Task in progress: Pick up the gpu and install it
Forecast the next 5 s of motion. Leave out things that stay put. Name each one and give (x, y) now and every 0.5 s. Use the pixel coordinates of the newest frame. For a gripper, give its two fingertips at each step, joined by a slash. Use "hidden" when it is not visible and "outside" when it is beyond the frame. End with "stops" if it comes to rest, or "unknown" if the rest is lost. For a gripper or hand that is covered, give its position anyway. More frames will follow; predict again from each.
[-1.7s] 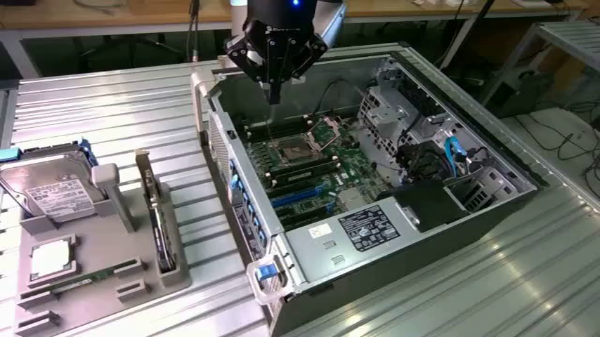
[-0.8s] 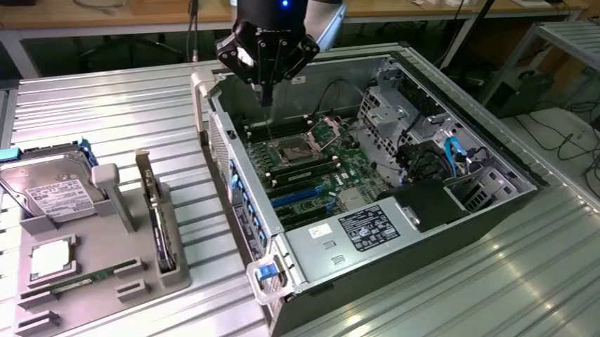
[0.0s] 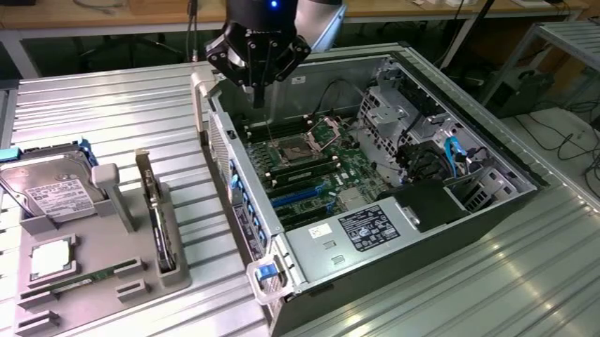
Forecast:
gripper: (257, 104)/(257, 104) (251, 106)/(250, 106) (244, 107)/(243, 107) (238, 109)/(238, 109) (232, 112)/(232, 112) (225, 114)/(225, 114) (220, 116)/(219, 116) (214, 118)/(214, 118) (208, 121)/(207, 121) (203, 123)/(203, 123) (200, 124)/(200, 124)

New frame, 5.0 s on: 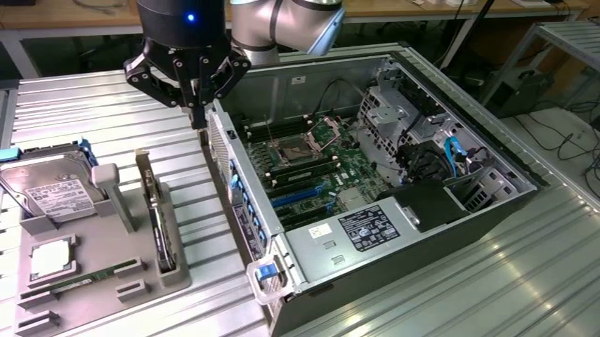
gripper: (200, 124)/(200, 124) (195, 127)/(195, 127) (186, 130)/(186, 131) (177, 134)/(177, 134) (169, 137)/(168, 137) (157, 141)/(156, 141) (149, 144)/(148, 145) (140, 147)/(140, 147) (130, 150)/(129, 150) (123, 152)/(123, 152) (123, 152)/(123, 152)

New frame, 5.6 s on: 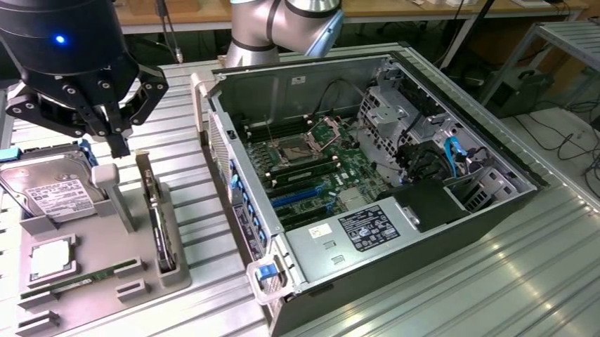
gripper: (123, 152)/(122, 153) (123, 152)/(122, 153) (129, 151)/(116, 154) (140, 147)/(103, 156) (147, 148)/(95, 160) (150, 153)/(97, 165) (151, 158)/(99, 170) (156, 162)/(105, 173) (158, 167)/(108, 178) (159, 171)/(110, 183) (161, 176)/(112, 188)

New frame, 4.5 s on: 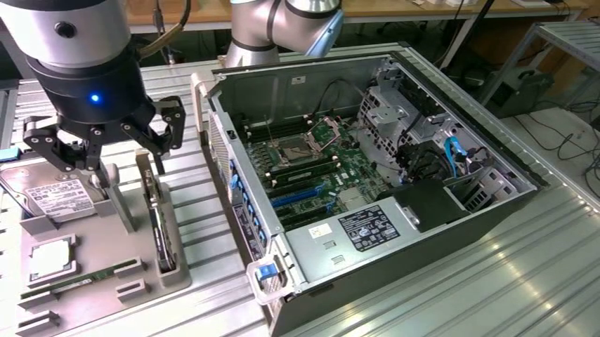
gripper: (159, 171)/(110, 183) (161, 176)/(112, 188) (162, 181)/(115, 192) (164, 186)/(117, 198) (165, 191)/(119, 203) (166, 195)/(122, 207) (168, 199)/(124, 211) (169, 204)/(126, 215) (170, 207)/(128, 219) (171, 210)/(130, 222) (172, 213)/(131, 225)

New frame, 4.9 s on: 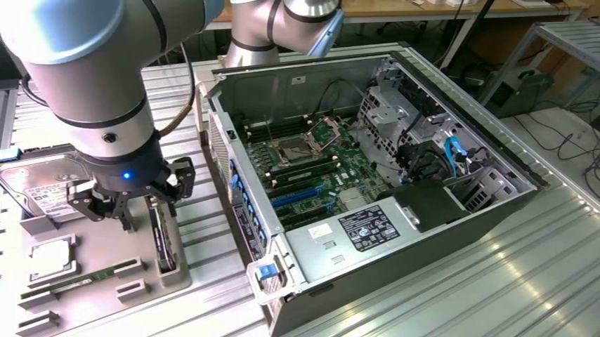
gripper: (172, 213)/(131, 224) (173, 217)/(133, 229) (175, 220)/(135, 232) (176, 222)/(137, 233) (177, 224)/(138, 235) (178, 226)/(140, 236) (177, 227)/(142, 237) (174, 229)/(146, 237) (174, 229)/(147, 237) stops

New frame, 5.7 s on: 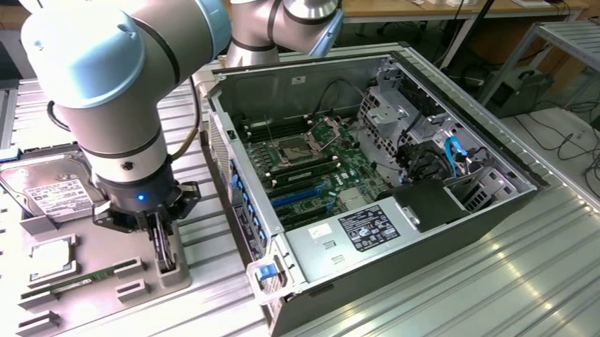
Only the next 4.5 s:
graphics card: (157, 214) (157, 214) (157, 214) (157, 214) (156, 214) (155, 211) (154, 208) (152, 205) (150, 202) (148, 198)
gripper: (170, 231)/(154, 235) (169, 232)/(157, 235) (169, 232)/(157, 235) (169, 232)/(157, 235) (169, 230)/(156, 234) (168, 228)/(155, 231) (167, 224)/(154, 228) (165, 220)/(152, 224) (164, 217)/(151, 221) (163, 214)/(150, 218)

